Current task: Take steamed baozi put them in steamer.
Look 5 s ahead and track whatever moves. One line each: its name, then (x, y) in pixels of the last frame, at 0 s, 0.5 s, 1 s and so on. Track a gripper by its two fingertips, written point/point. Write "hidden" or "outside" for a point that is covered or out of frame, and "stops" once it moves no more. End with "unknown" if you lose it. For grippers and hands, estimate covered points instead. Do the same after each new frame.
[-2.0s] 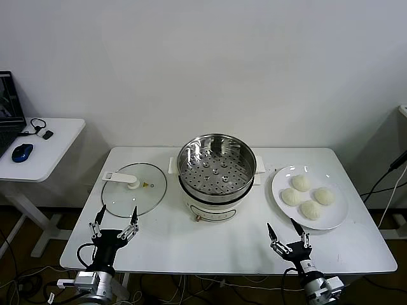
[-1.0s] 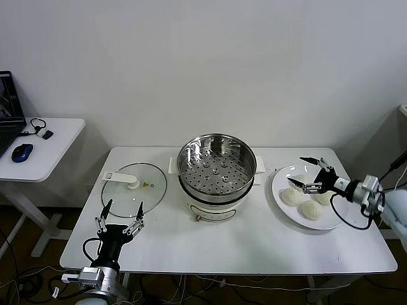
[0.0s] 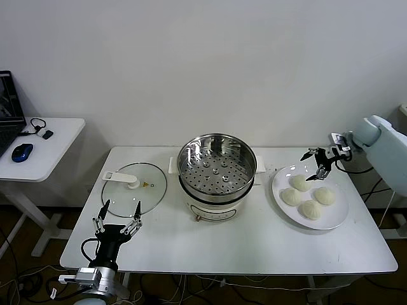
white baozi: (301, 182) (301, 182) (301, 182) (301, 182) (301, 182) (302, 182) (301, 170) (288, 149) (259, 137) (232, 144) (220, 150)
right gripper: (305, 180)/(300, 160) (305, 185)/(299, 165) (305, 189)/(298, 170) (305, 192)/(297, 174) (304, 191)/(298, 175) (304, 190)/(299, 175) (304, 179)/(297, 163) (294, 156)/(281, 142) (267, 142)/(251, 132) (242, 147)/(223, 139) (230, 152)/(211, 146)

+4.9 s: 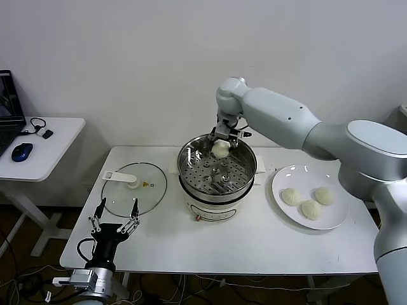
right gripper: (230, 151)/(212, 146) (228, 154)/(209, 148) (231, 156)/(209, 151) (253, 152)/(233, 143) (276, 149)/(258, 134) (290, 156)/(276, 138) (295, 177)/(283, 159) (299, 199)/(290, 180) (297, 204)/(288, 185) stops

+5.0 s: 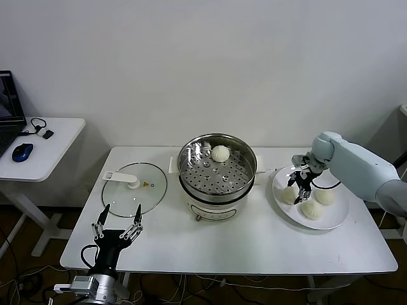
white baozi: (290, 195) (289, 177) (277, 145) (246, 148) (215, 151) (201, 160) (198, 164) (195, 166) stops
right gripper: (294, 204)/(287, 187) (292, 186)/(286, 169) (280, 155)/(275, 136) (250, 158)/(243, 139) (219, 160)/(212, 143) (205, 169)/(199, 152) (201, 173)/(196, 155) (198, 176)/(193, 158) (203, 173)/(195, 155) (228, 159)/(218, 141) (273, 164)/(263, 144)

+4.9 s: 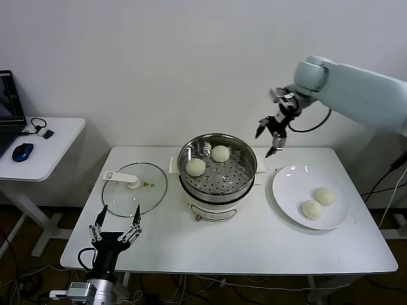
white baozi: (312, 210) (312, 210) (312, 210) (312, 210) (312, 210) (312, 210) (312, 209) (310, 199) (292, 174) (265, 153) (228, 160)
right gripper: (265, 158)/(255, 138) (306, 190)/(295, 170) (313, 204)/(302, 185) (318, 216)/(307, 197) (318, 218)/(305, 198) (317, 219)/(304, 200) (316, 219)/(305, 201) (314, 209)/(303, 192) (300, 182)/(283, 167) (275, 158)/(254, 147) (239, 163)/(218, 157)

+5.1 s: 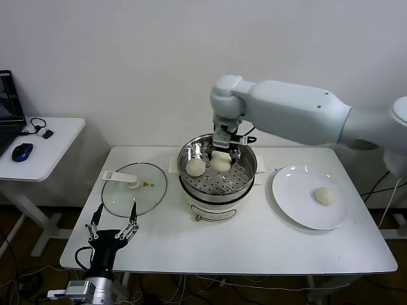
white baozi: (221, 163) (212, 180) (211, 184) stops
right gripper: (231, 165)/(211, 159) (223, 181)/(202, 177) (222, 185)/(201, 181) (221, 187)/(199, 183) (224, 184)/(198, 179) (247, 180)/(225, 171) (274, 176)/(259, 162) (301, 172)/(293, 153) (319, 188)/(312, 168) (326, 200)/(319, 180) (328, 205)/(321, 186)

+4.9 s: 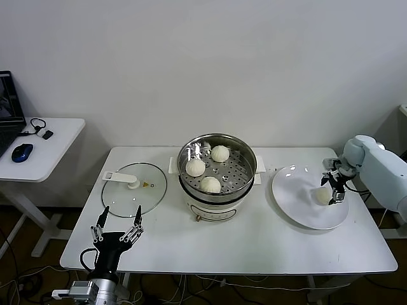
white baozi: (324, 196) (324, 196) (316, 181) (307, 166) (298, 151) (267, 141) (247, 151) (237, 166) (235, 170) stops
left gripper: (109, 205)/(141, 205) (109, 206)/(141, 205) (112, 205)/(143, 205) (114, 205)/(145, 204) (117, 204)/(148, 204) (118, 202)/(148, 202) (116, 201)/(148, 201) stops
right gripper: (328, 205)/(321, 186) (328, 206)/(321, 187) (319, 191)/(312, 172) (310, 176)/(304, 158) (301, 161)/(295, 143) (270, 151)/(264, 133) (250, 160)/(244, 142) (240, 174)/(234, 157) (238, 176)/(231, 159) (237, 175)/(230, 157) (236, 174)/(229, 156)

